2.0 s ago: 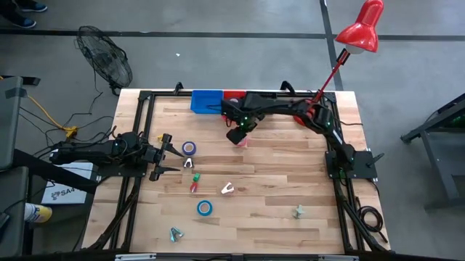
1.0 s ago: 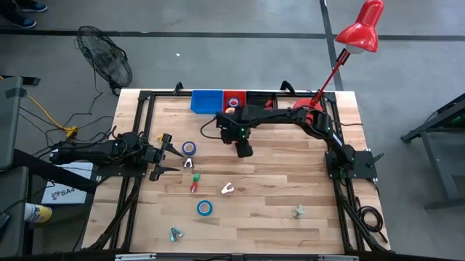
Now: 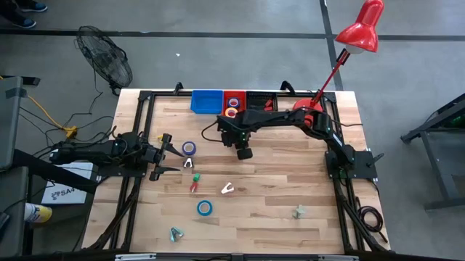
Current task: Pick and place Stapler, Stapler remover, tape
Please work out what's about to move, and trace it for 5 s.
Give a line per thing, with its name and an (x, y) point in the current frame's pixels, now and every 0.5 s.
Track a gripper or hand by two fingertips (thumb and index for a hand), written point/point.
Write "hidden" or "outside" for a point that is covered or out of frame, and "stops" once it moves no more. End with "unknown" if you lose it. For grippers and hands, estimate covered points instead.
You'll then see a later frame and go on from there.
human hand: outside outside outside (246, 259)/(252, 249) (252, 254)/(258, 236) (246, 246)/(252, 229) stops
robot's right gripper: (239, 146)/(238, 144) (240, 147)/(240, 145) (240, 128)/(239, 127) (242, 106)/(242, 104) (232, 99)/(233, 98) (229, 100)/(230, 99) stops

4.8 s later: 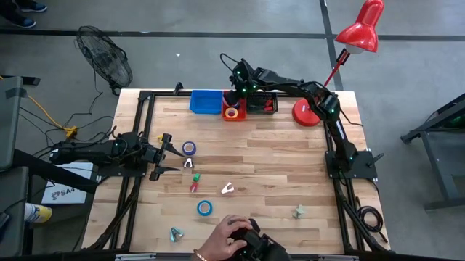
robot's right gripper: (228, 100)/(231, 97) (229, 101)/(232, 98) (229, 103)/(231, 100) (228, 106)/(229, 102) (228, 105)/(229, 101) (230, 104)/(232, 100) (230, 102)/(232, 98) (228, 106)/(230, 101) (234, 108)/(235, 104) (245, 119)/(245, 114) (258, 120)/(260, 115)

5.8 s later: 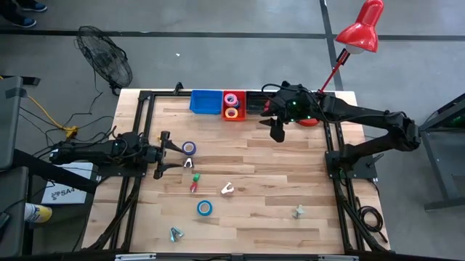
robot's left gripper: (185, 154)/(183, 166) (183, 135)/(185, 148) (165, 111)/(171, 124) (176, 112)/(181, 125) (178, 116)/(181, 129) (177, 119)/(180, 130) (184, 122)/(186, 132) (179, 132)/(182, 141) (180, 135)/(185, 143) (181, 138)/(186, 145) (182, 140)/(186, 146)

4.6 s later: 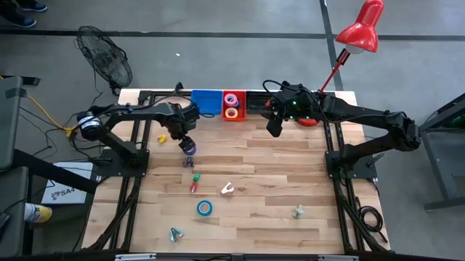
dark blue tape roll: (189, 148) (188, 147) (188, 147) (193, 142) (204, 128) (215, 115) (222, 106) stops
robot's left gripper: (181, 138)/(186, 145) (182, 141)/(185, 145) (184, 143)/(184, 144) (190, 139)/(190, 140) (212, 113)/(212, 114) (220, 101)/(221, 102) (221, 100)/(221, 102) stops
robot's right gripper: (261, 115)/(264, 110) (261, 115)/(264, 110) (261, 115)/(264, 110) (261, 116)/(264, 110) (253, 113)/(255, 108) (235, 115)/(236, 109) (231, 114)/(232, 108) (230, 115)/(232, 105) (227, 115)/(229, 104) (223, 119)/(223, 108) (219, 117)/(219, 109)

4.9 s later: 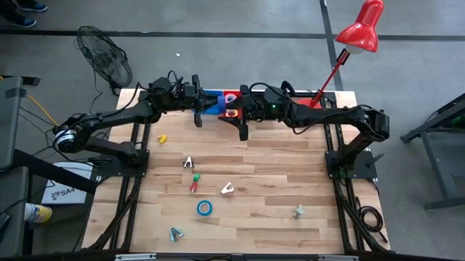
dark blue tape roll: (222, 104) (222, 106) (228, 103) (238, 95) hidden hidden hidden hidden hidden hidden (232, 110)
robot's left gripper: (222, 96)/(222, 98) (222, 98)/(222, 101) (222, 98)/(222, 105) (212, 93)/(213, 104) (203, 87)/(205, 98) (203, 93)/(205, 104) (202, 95)/(204, 105) (202, 96)/(204, 106) (202, 96)/(204, 106) (201, 100)/(203, 110) (199, 126)/(199, 135)
robot's right gripper: (218, 117)/(219, 108) (219, 115)/(219, 113) (223, 114)/(223, 112) (235, 103)/(235, 102) (234, 103)/(234, 102) (230, 107)/(231, 106) (231, 110)/(232, 109) (229, 110)/(230, 109) (228, 114)/(231, 113) (229, 114)/(234, 110) (238, 99)/(242, 94)

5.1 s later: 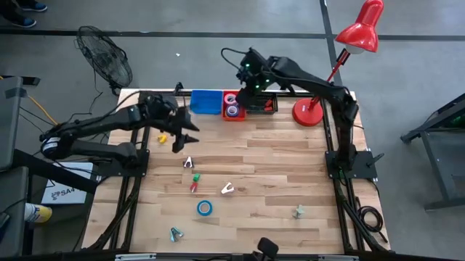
light blue tape roll: (205, 208) (205, 208) (205, 208) (205, 208) (205, 208) (202, 206) (198, 201) (203, 190) (206, 158) (215, 131) (222, 115)
robot's left gripper: (199, 131)/(199, 141) (198, 166)/(196, 176) (203, 190)/(201, 200) (208, 195)/(207, 205) (206, 195)/(205, 204) (204, 192)/(202, 201) (201, 192)/(200, 196) (205, 181)/(205, 182) (206, 148)/(206, 150) (216, 124)/(217, 125) (225, 98)/(225, 99)
robot's right gripper: (240, 98)/(245, 91) (249, 95)/(253, 87) (251, 98)/(254, 90) (252, 98)/(254, 90) (253, 99)/(255, 91) (253, 99)/(255, 91) (253, 99)/(255, 91) (252, 102)/(254, 94) (248, 114)/(249, 106) (247, 113)/(248, 105) (245, 109)/(246, 101)

